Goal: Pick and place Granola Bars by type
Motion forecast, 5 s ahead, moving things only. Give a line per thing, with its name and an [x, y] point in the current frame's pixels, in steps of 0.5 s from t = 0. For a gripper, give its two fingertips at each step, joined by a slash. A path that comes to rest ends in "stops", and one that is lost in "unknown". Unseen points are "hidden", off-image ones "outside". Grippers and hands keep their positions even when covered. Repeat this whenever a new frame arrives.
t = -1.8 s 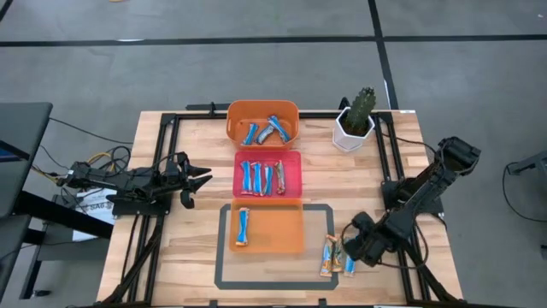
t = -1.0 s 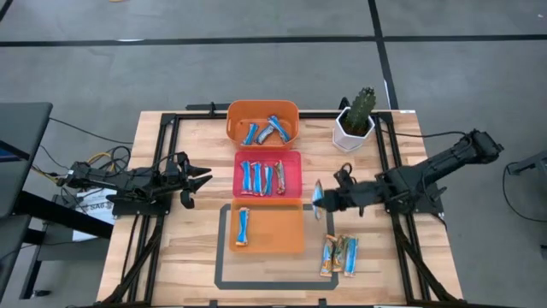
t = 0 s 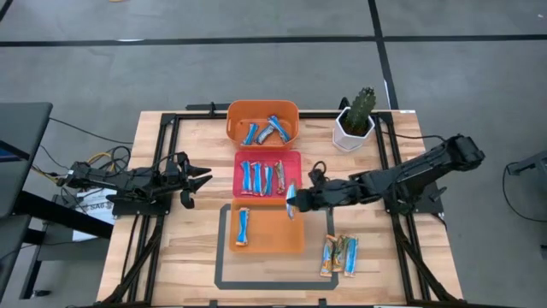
blue granola bar with printed back: [291, 200] [262, 216] [257, 216] [260, 216] [261, 221] [259, 225] [258, 227] [253, 229] stops
robot's right gripper: [287, 201]/[288, 201] [259, 218]/[260, 217] [254, 216]/[255, 216] [258, 217]/[260, 216] [258, 223]/[259, 222] [257, 228]/[259, 227] [257, 229]/[260, 228] [258, 228]/[261, 227] [255, 228]/[258, 227] [259, 223]/[261, 221] [285, 203]/[287, 201]

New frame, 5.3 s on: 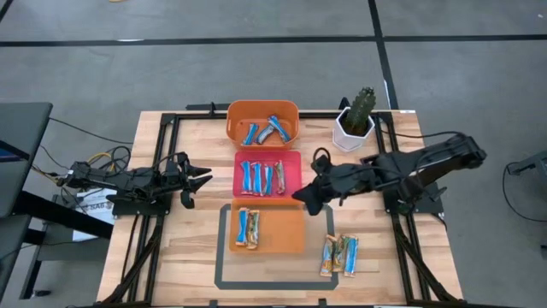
robot's right gripper: [294, 196]/[296, 194] [303, 211]/[305, 209] [333, 229]/[336, 226] [358, 241]/[362, 239] [360, 241]/[364, 239] [359, 248]/[371, 243] [350, 251]/[362, 249] [349, 253]/[360, 251] [348, 252]/[359, 250] [348, 253]/[352, 253] [347, 254]/[348, 254]

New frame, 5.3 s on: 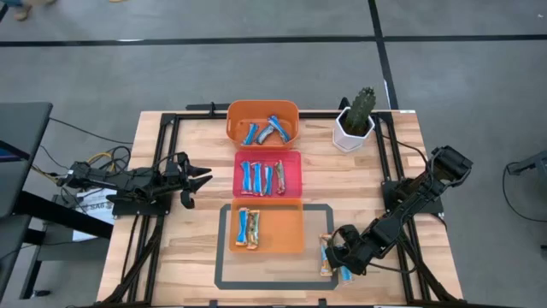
blue granola bar: [343, 263] [322, 268] [299, 261] [282, 246] [278, 233] [278, 221] [275, 211] [272, 216] [270, 222] stops
blue granola bar: [326, 255] [317, 254] stops
robot's right gripper: [339, 260]/[341, 260] [317, 271]/[319, 271] [294, 261]/[294, 261] [276, 245]/[277, 245] [270, 233]/[271, 233] [276, 216]/[277, 216] [269, 207]/[270, 207] [262, 225]/[263, 224] [265, 224]/[267, 224] [267, 221]/[269, 221] [267, 221]/[270, 221]

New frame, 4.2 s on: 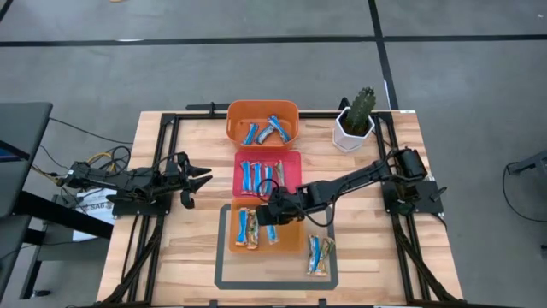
robot's right gripper: [267, 221]/[268, 221] [267, 221]/[270, 221] [265, 221]/[268, 221] [274, 215]/[277, 214] [311, 228]/[318, 226] [328, 243]/[340, 242] [319, 260]/[331, 259] [320, 253]/[332, 253] [324, 254]/[329, 253] [322, 257]/[324, 256] [315, 251]/[316, 251]

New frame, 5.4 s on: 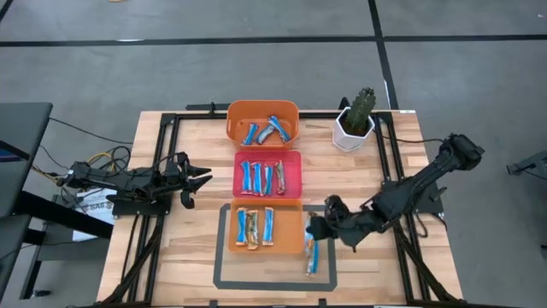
blue granola bar with printed back: [309, 234] [304, 219] [287, 216] [275, 213] [278, 219] [282, 229] [281, 225] stops
robot's right gripper: [308, 230]/[309, 230] [304, 216]/[305, 216] [288, 212]/[289, 212] [270, 209]/[271, 208] [276, 219]/[277, 218] [277, 229]/[278, 228] [278, 223]/[279, 223] [277, 224]/[280, 223] [276, 226]/[278, 225] [280, 221]/[283, 221] [297, 228]/[300, 228]

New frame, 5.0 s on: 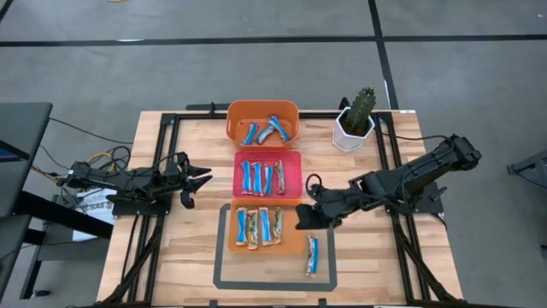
blue granola bar: [312, 256] [312, 256] [312, 256] [312, 256] [312, 256] [312, 256] [312, 256] [314, 253] [317, 250] [319, 246] [318, 235]
robot's right gripper: [297, 228]/[300, 228] [329, 231]/[333, 231] [336, 229]/[340, 229] [331, 238]/[338, 238] [314, 257]/[326, 256] [307, 259]/[318, 258] [310, 253]/[317, 252] [314, 253]/[314, 253] [314, 255]/[314, 255] [319, 243]/[319, 243] [318, 224]/[318, 224]

